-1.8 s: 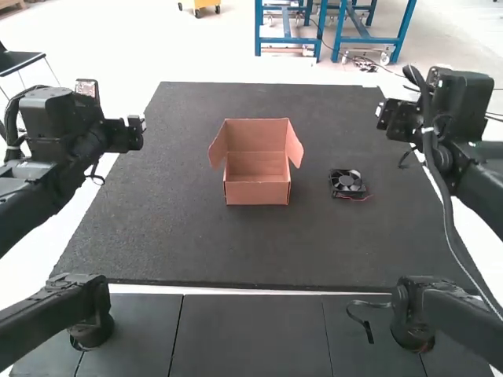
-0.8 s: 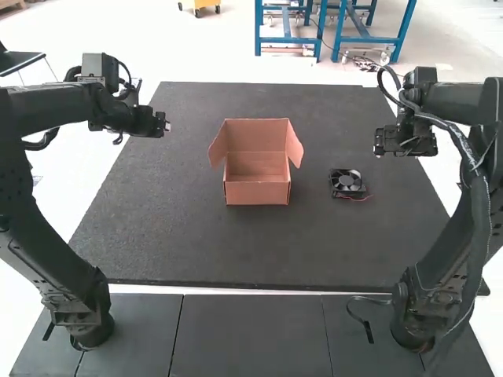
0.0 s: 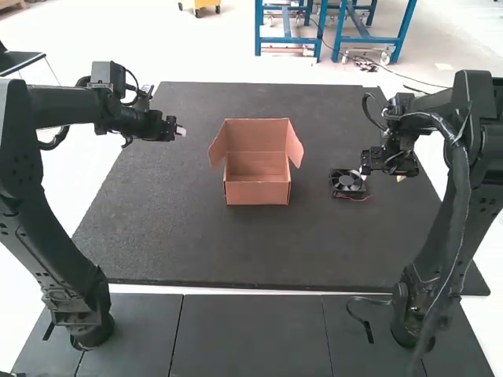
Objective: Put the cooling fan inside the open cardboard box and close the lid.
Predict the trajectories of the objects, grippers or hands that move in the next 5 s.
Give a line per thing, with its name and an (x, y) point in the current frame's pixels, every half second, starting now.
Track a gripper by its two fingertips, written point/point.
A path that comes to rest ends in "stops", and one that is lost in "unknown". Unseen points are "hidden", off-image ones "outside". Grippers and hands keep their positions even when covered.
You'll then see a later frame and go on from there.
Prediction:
black cooling fan: (347, 184) (347, 184) (347, 184) (347, 184) (347, 184) (348, 184) (351, 186) (352, 187) (349, 183) (346, 177) (346, 146)
robot's left gripper: (156, 134)/(182, 133) (156, 131)/(182, 129) (155, 126)/(182, 125) (155, 126)/(182, 124) (155, 126)/(182, 125) (155, 122)/(182, 120) (155, 120)/(182, 118) (153, 120)/(180, 119) (153, 123)/(179, 120) (164, 127)/(187, 124) (155, 135)/(181, 134)
robot's right gripper: (366, 178)/(396, 177) (363, 174)/(393, 174) (360, 182)/(390, 183) (356, 184)/(385, 184) (356, 184)/(385, 184) (362, 186)/(391, 187) (365, 187)/(385, 188) (364, 187)/(371, 187) (365, 188)/(365, 188) (359, 181)/(359, 181) (365, 143)/(365, 143)

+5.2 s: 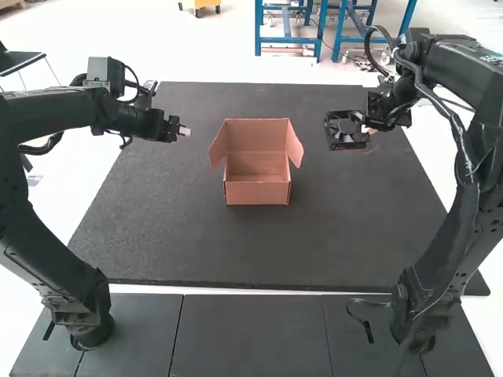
black cooling fan: (346, 130) (291, 119) (271, 128) (257, 148) (249, 155) (251, 159) (254, 164) (254, 164) (246, 185) stops
robot's left gripper: (160, 132)/(186, 132) (159, 130)/(187, 129) (159, 129)/(187, 128) (159, 128)/(187, 126) (159, 125)/(187, 123) (159, 122)/(187, 120) (159, 117)/(187, 115) (158, 114)/(186, 112) (160, 114)/(187, 112) (160, 117)/(187, 115) (160, 126)/(188, 124)
robot's right gripper: (364, 132)/(364, 132) (312, 120)/(312, 120) (290, 130)/(290, 130) (272, 148)/(272, 148) (266, 156)/(266, 156) (268, 158)/(268, 158) (271, 165)/(271, 165) (274, 159)/(274, 159) (264, 158)/(284, 159) (267, 135)/(292, 136) (282, 126)/(311, 129)

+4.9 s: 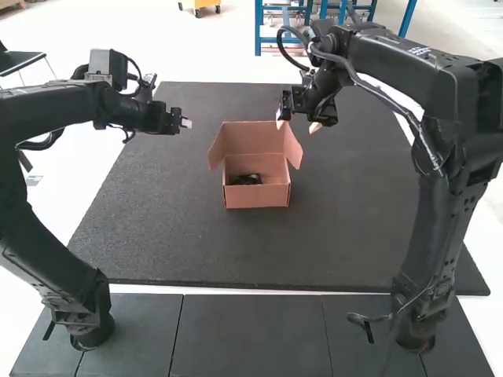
robot's left gripper: (160, 127)/(188, 125) (175, 120)/(203, 121) (178, 125)/(207, 128) (174, 129)/(204, 133) (174, 130)/(203, 134) (174, 128)/(204, 131) (176, 135)/(205, 139) (190, 132)/(218, 137) (196, 135)/(223, 140) (192, 141)/(219, 146) (174, 133)/(201, 137)
robot's right gripper: (280, 126)/(309, 128) (285, 135)/(316, 136) (292, 139)/(311, 138) (302, 146)/(316, 145) (294, 145)/(313, 143) (293, 142)/(312, 140) (299, 148)/(300, 148) (296, 147)/(296, 147) (293, 144)/(293, 144) (289, 156)/(289, 156) (281, 163)/(304, 161)

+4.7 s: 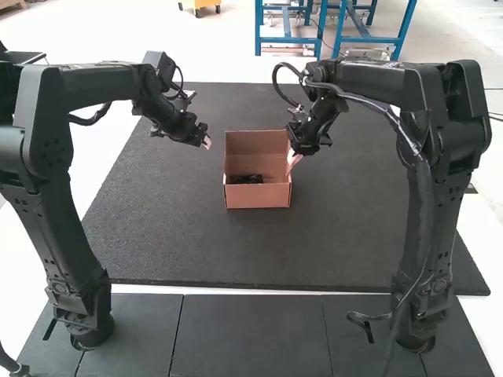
brown cardboard box: (258, 169) (258, 170) (258, 170) (258, 176) (258, 181) stops
robot's left gripper: (181, 142)/(209, 146) (183, 121)/(211, 126) (200, 124)/(226, 131) (203, 130)/(229, 137) (200, 152)/(226, 159) (208, 168)/(233, 177) (210, 160)/(236, 169) (175, 110)/(206, 115) (151, 130)/(184, 135) (122, 150)/(157, 152) (110, 156)/(148, 159)
robot's right gripper: (291, 161)/(291, 161) (281, 162)/(308, 159) (285, 136)/(312, 137) (287, 124)/(315, 125) (289, 119)/(317, 119) (291, 126)/(319, 125) (290, 123)/(318, 122) (305, 84)/(335, 84) (343, 124)/(374, 129) (367, 151)/(400, 156) (370, 163)/(405, 165)

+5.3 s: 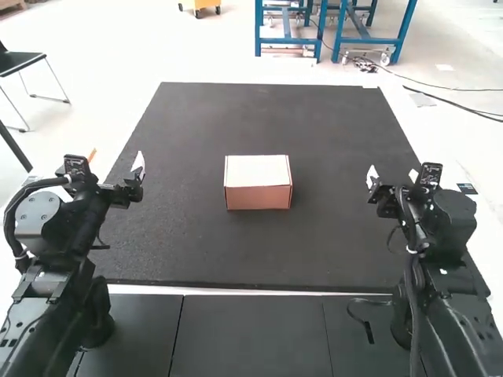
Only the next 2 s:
robot's left gripper: (99, 154)/(139, 157) (108, 167)/(147, 174) (112, 176)/(150, 183) stops
robot's right gripper: (372, 173)/(409, 175) (375, 182)/(413, 184) (388, 182)/(426, 186) (394, 182)/(433, 188) (383, 180)/(422, 185)

